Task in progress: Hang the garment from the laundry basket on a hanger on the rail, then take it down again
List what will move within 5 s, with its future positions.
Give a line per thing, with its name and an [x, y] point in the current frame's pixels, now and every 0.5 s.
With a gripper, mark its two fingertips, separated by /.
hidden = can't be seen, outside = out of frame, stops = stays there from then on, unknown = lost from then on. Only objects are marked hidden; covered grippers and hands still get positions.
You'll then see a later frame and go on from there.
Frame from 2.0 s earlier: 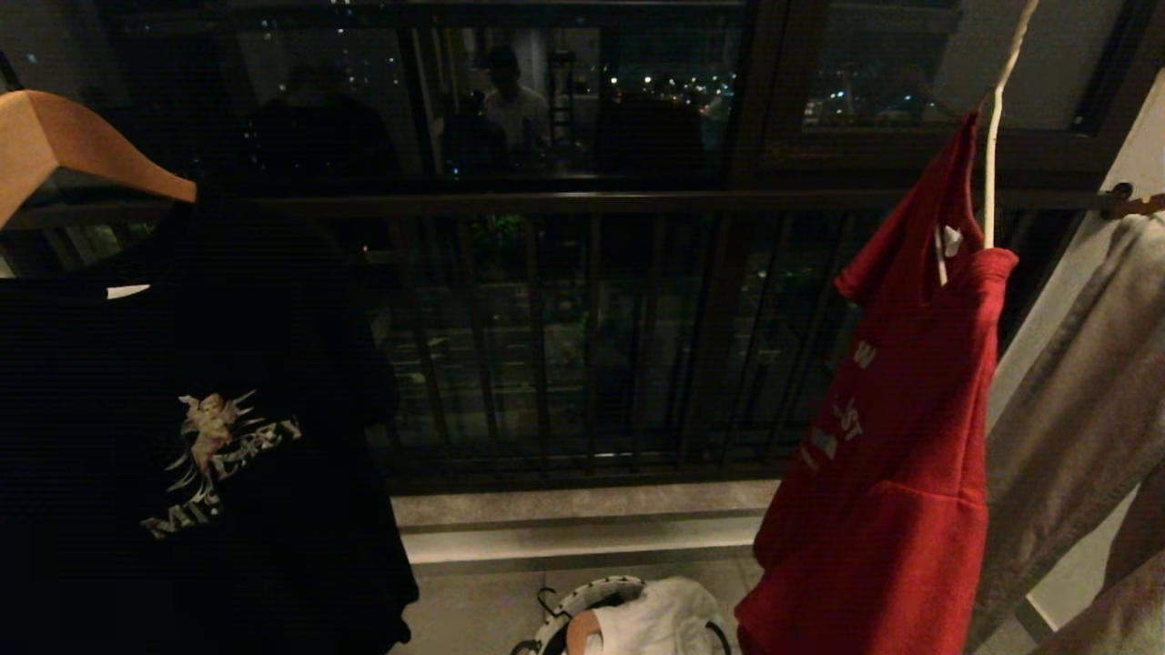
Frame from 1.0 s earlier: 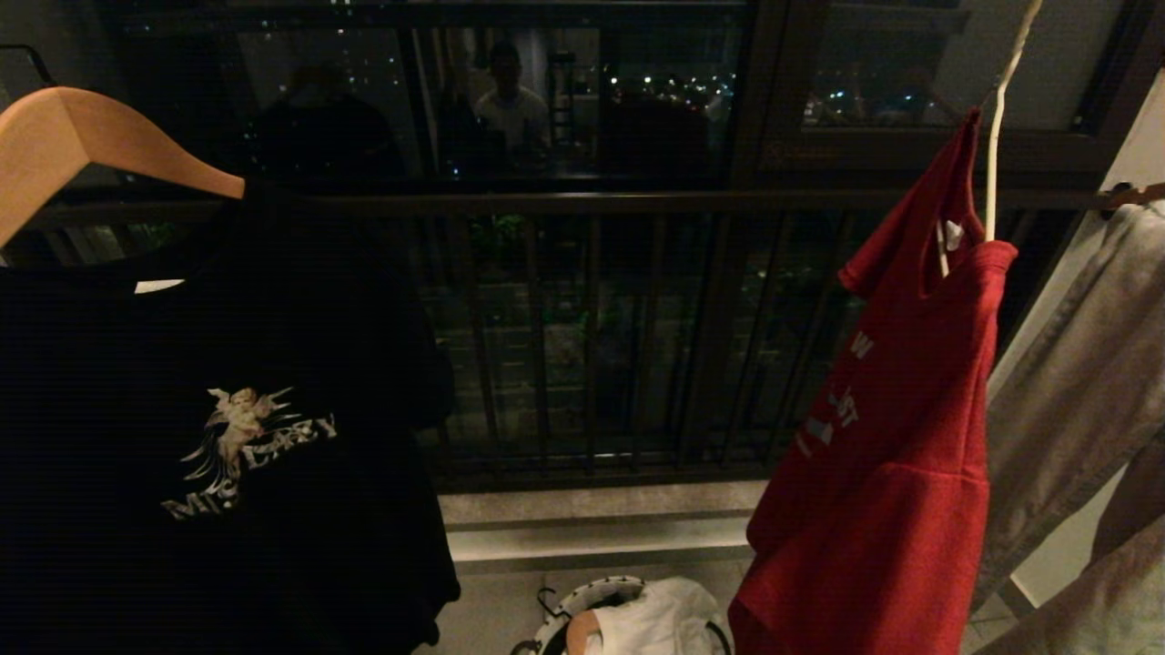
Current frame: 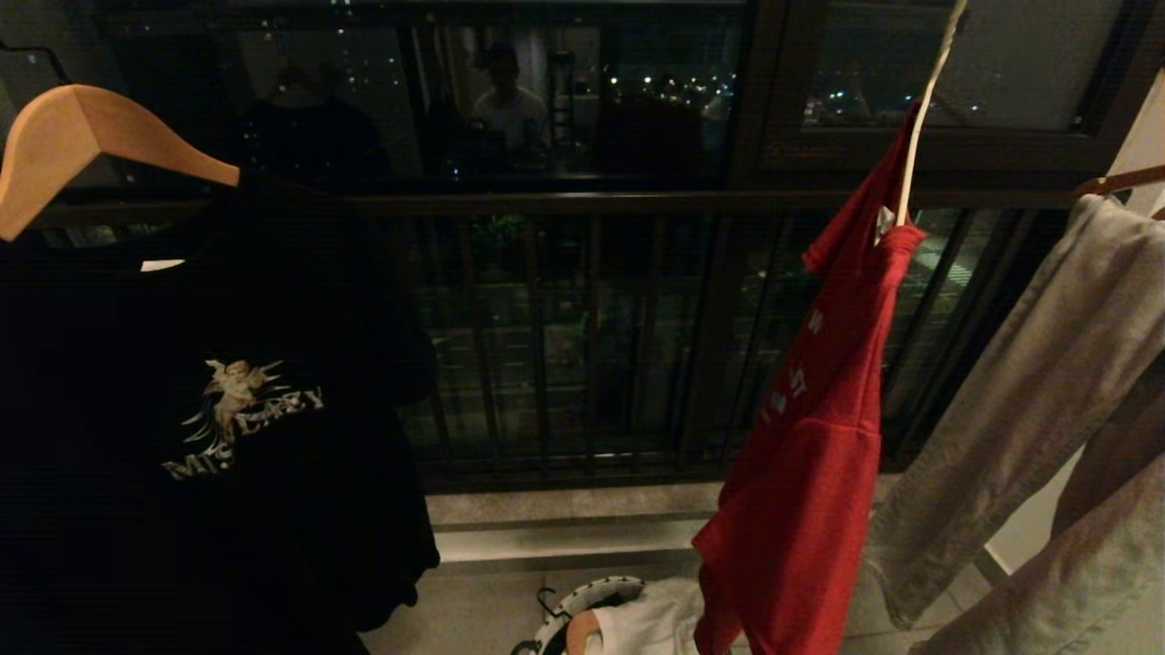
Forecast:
red printed T-shirt: [812, 448] [841, 454] [880, 453] [896, 455] [863, 452] [820, 454] [803, 458] [829, 458] [840, 458] [833, 456] [827, 455]
white wire hanger: [903, 164] [933, 171] [973, 181] [989, 184] [960, 174] [920, 166] [906, 164] [935, 172] [947, 175] [942, 173] [936, 171]
robot's right gripper: outside outside outside outside outside outside outside outside outside outside [1081, 168]/[1083, 169]

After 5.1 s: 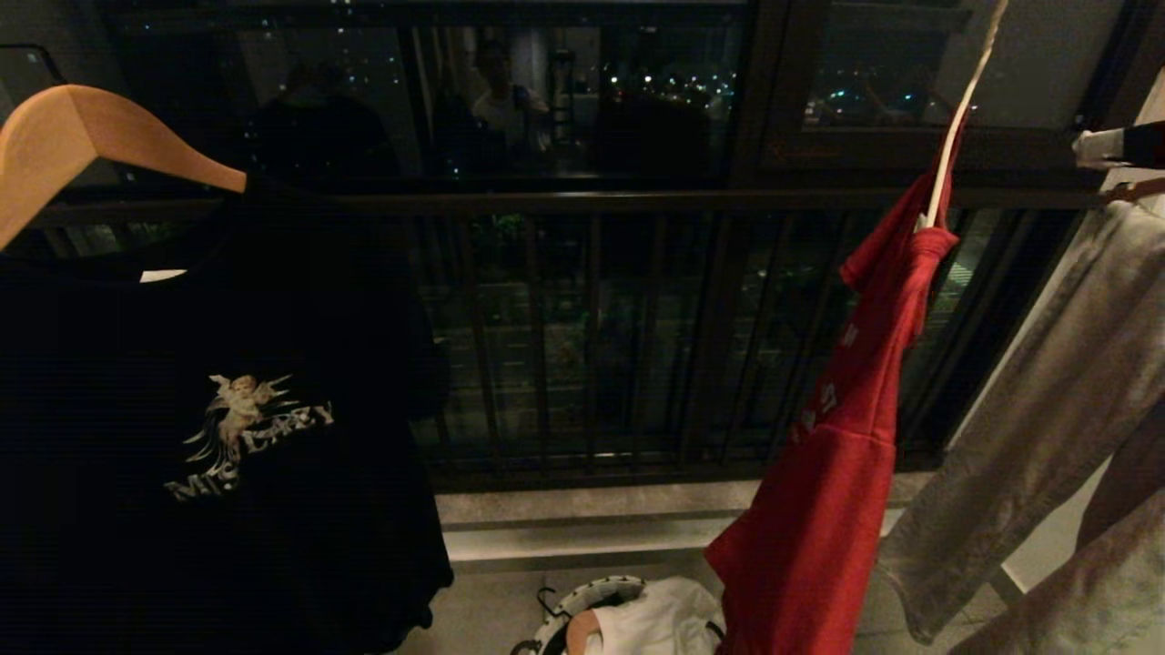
red printed T-shirt: [826, 455] [801, 455] [801, 456] [840, 462] [867, 461] [888, 459] [931, 434] [929, 414] [901, 394] [884, 385] [872, 382]
white wire hanger: [936, 171] [906, 164] [908, 165] [949, 175] [970, 182] [979, 185] [975, 182] [967, 180] [971, 180] stops
robot's right gripper: [1073, 164]/[1075, 164] [1009, 140]/[1011, 141] [945, 122]/[998, 128] [901, 111]/[1010, 105] [898, 121]/[1031, 100] [919, 159]/[1063, 133] [961, 157]/[1116, 123] [960, 164]/[1113, 130] [900, 175]/[1033, 143] stops

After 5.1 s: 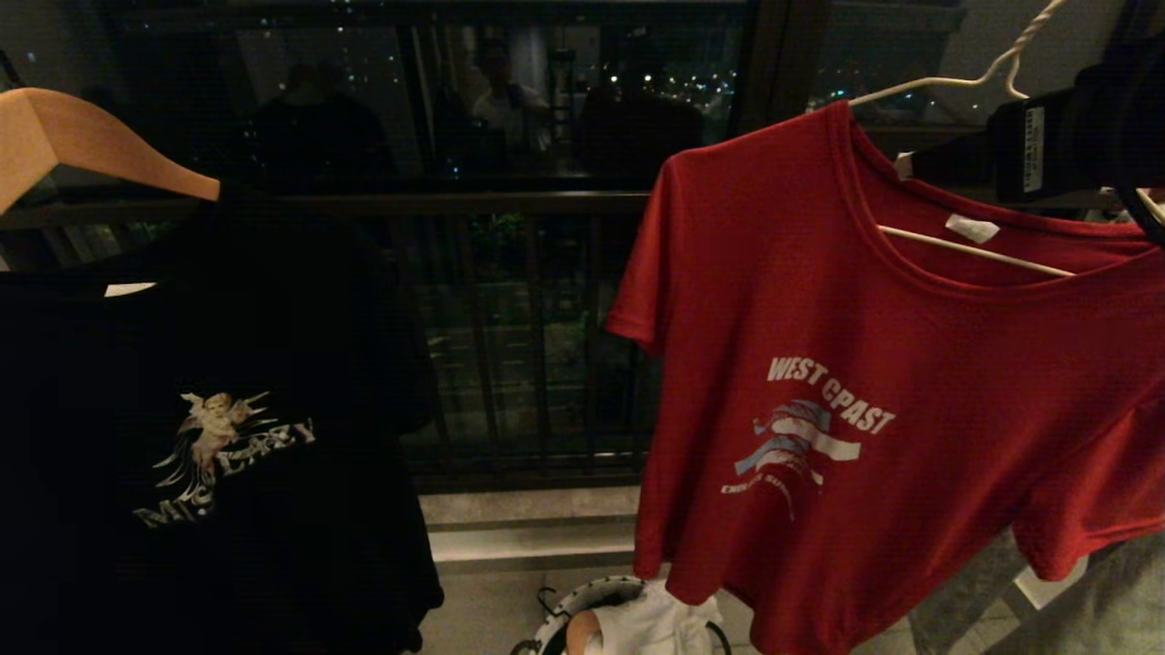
red printed T-shirt: [870, 382] [892, 387] [903, 392] [913, 397] [923, 403] [898, 372] [899, 387] [931, 387] [941, 384] stops
white wire hanger: [978, 176] [984, 176] [984, 176] [988, 179] [992, 182] [965, 179] [968, 178] [983, 173] [999, 166] [1014, 160] [1035, 158]
robot's right gripper: [897, 178]/[1028, 145] [920, 164]/[1057, 132] [919, 159]/[1055, 126] [930, 145]/[1040, 129] [936, 151]/[1031, 142] [913, 168]/[1006, 157] [938, 155]/[984, 150] [967, 140]/[972, 140] [978, 129]/[983, 129] [995, 120]/[1001, 119] [1020, 119]/[1025, 119]

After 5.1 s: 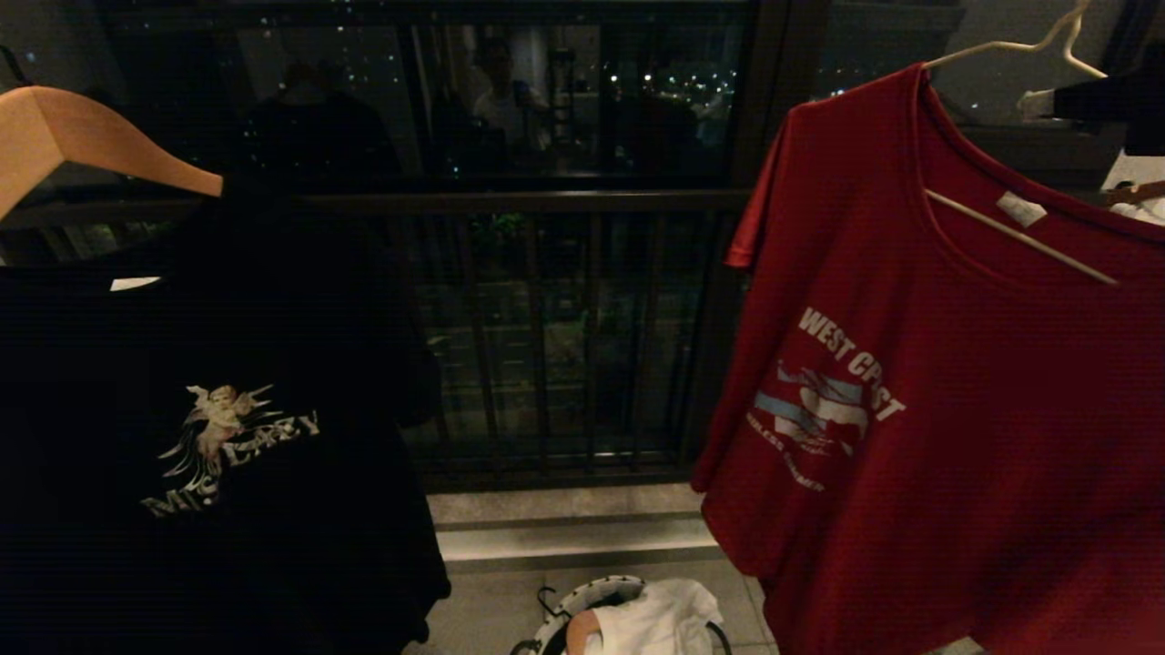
red printed T-shirt: [947, 382] [952, 370] [940, 407] [887, 483] [820, 499] [752, 514] [705, 528] [677, 543] [672, 549] stops
white wire hanger: [1038, 158] [1086, 136] [1085, 185] [1003, 286] [867, 326] [735, 366] [694, 404] [669, 433] [662, 438] [661, 431] [651, 441]
robot's left gripper: outside outside outside outside outside outside outside outside [233, 433]/[236, 434] [483, 388]/[486, 389] [554, 424]/[569, 426]
robot's right gripper: [1024, 118]/[1029, 118] [1071, 89]/[1077, 89] [1074, 148]/[1078, 147] [971, 269]/[973, 267] [814, 307]/[817, 306] [718, 361]/[721, 360] [672, 409]/[674, 407] [657, 432]/[659, 431] [653, 439]/[655, 437] [653, 428]/[655, 426] [637, 448]/[639, 446]

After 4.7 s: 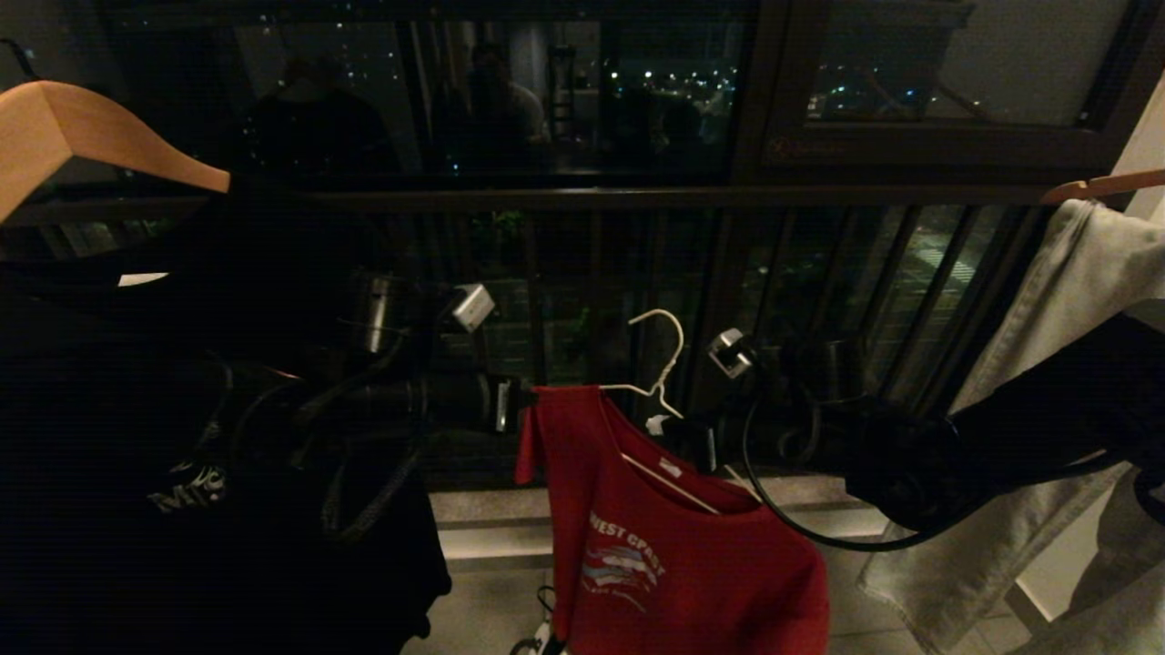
robot's left gripper: [539, 398]/[541, 398] [552, 436]/[585, 440] [540, 429]/[597, 438] [536, 429]/[601, 442] [533, 414]/[600, 428] [538, 423]/[605, 439] [539, 421]/[607, 437] [535, 418]/[603, 433] [531, 405]/[599, 421] [526, 402]/[594, 418] [534, 402]/[574, 412]
robot's right gripper: [648, 432]/[651, 430] [635, 451]/[637, 450] [635, 448]/[637, 446] [635, 446]/[637, 444] [635, 443]/[637, 441] [635, 442]/[637, 440] [631, 446]/[634, 444] [631, 445]/[633, 443] [631, 442]/[633, 440] [638, 428]/[640, 426] [638, 429]/[641, 427]

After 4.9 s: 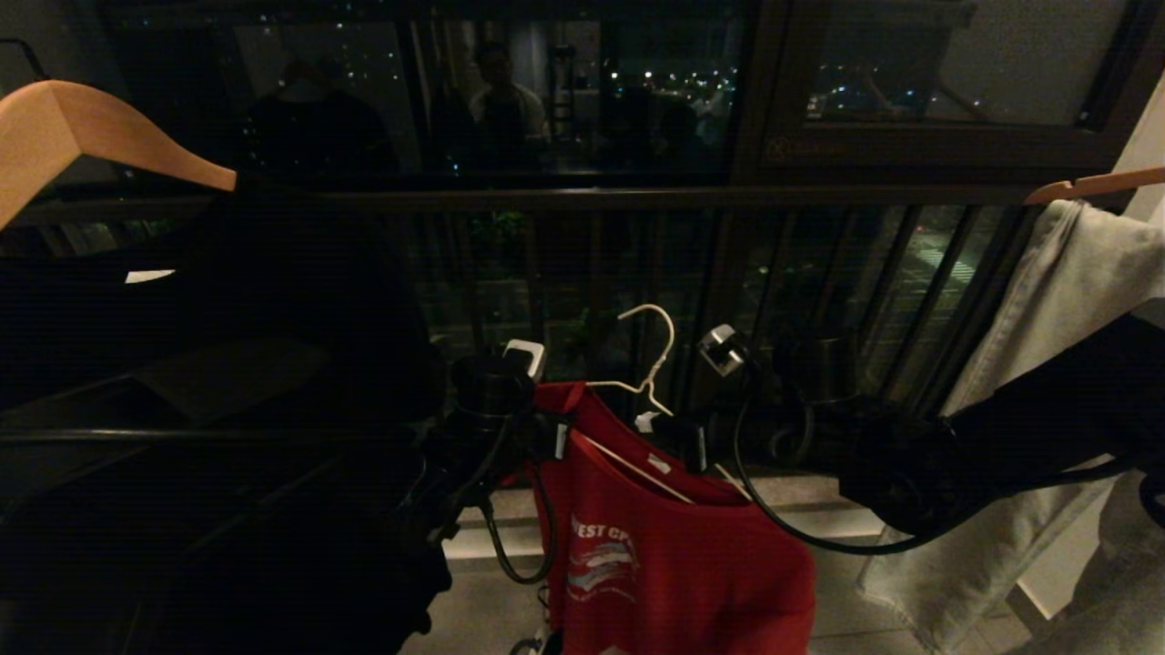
red printed T-shirt: [655, 542] [652, 544] [644, 541] [636, 539] [630, 535] [624, 531] [615, 526] [620, 535] [624, 543] [623, 550] [623, 557]
robot's left gripper: [532, 402]/[577, 412] [550, 400]/[552, 401] [515, 375]/[517, 375] [488, 381]/[491, 381] [479, 384]/[481, 384] [470, 384]/[472, 384] [462, 382]/[464, 382] [487, 402]/[489, 402] [491, 417]/[493, 418] [500, 430]/[502, 430] [495, 438]/[517, 444]

